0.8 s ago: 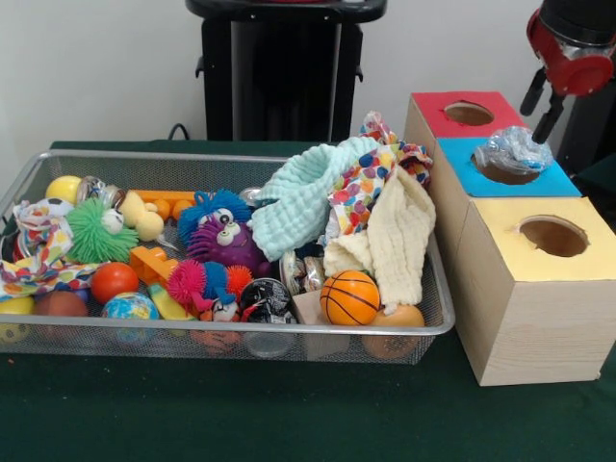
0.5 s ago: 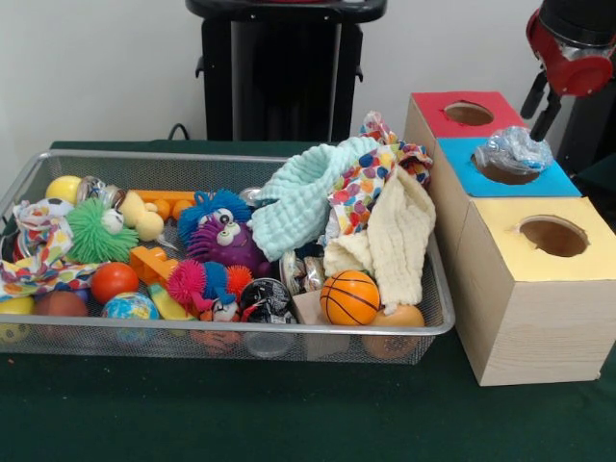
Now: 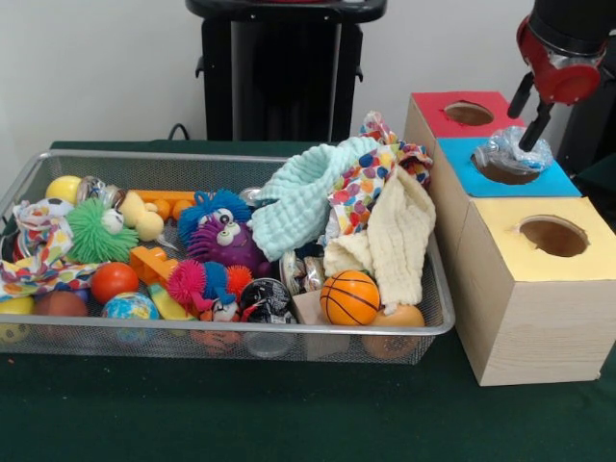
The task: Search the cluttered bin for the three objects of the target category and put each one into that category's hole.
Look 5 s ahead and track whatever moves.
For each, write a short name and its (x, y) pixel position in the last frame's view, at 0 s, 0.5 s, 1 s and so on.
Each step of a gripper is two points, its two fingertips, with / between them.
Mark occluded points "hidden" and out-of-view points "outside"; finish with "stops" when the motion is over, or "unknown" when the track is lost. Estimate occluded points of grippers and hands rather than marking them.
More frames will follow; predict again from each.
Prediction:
crumpled clear plastic bottle: (514, 151) (514, 151) (514, 151) (514, 151) (514, 151) (513, 155) (510, 163) (506, 170) hidden hidden hidden
gripper: (519, 138)/(509, 115) (518, 137)/(507, 114) (513, 118)/(513, 118) (531, 113)/(531, 113) (547, 131)/(547, 131) (536, 143)/(536, 143) (536, 144)/(536, 144) (489, 150)/(489, 150) (478, 151)/(478, 151) (490, 137)/(490, 137) (467, 104)/(467, 104)

